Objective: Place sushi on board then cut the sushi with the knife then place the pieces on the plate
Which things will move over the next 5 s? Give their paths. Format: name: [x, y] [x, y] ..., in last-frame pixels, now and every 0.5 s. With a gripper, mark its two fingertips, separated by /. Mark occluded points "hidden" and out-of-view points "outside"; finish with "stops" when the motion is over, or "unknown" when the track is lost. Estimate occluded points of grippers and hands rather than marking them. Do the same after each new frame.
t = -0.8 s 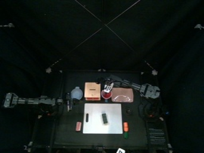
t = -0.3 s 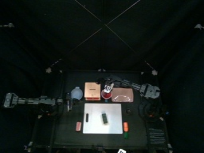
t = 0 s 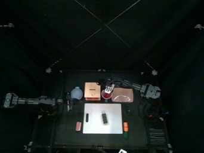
red plastic knife: [107, 92] [107, 92] [107, 92] [108, 91] [110, 89] [112, 88] [114, 96] [110, 106] [108, 109] [107, 109] [106, 110]
left gripper: [82, 101]/[82, 102] [82, 101]/[82, 102] [82, 101]/[82, 102] [82, 101]/[82, 102] [82, 101]/[81, 102] [82, 101]/[81, 102] [82, 101]/[82, 102] [83, 105]/[82, 108] [90, 105]/[90, 113] [94, 106]/[94, 113] [98, 107]/[98, 114]
right gripper: [106, 90]/[108, 89] [107, 90]/[108, 89] [107, 90]/[108, 89] [108, 90]/[108, 89] [110, 88]/[111, 87] [113, 89]/[114, 87] [117, 97]/[117, 96] [116, 106]/[116, 105] [113, 109]/[113, 108] [112, 110]/[112, 108] [111, 110]/[111, 109]

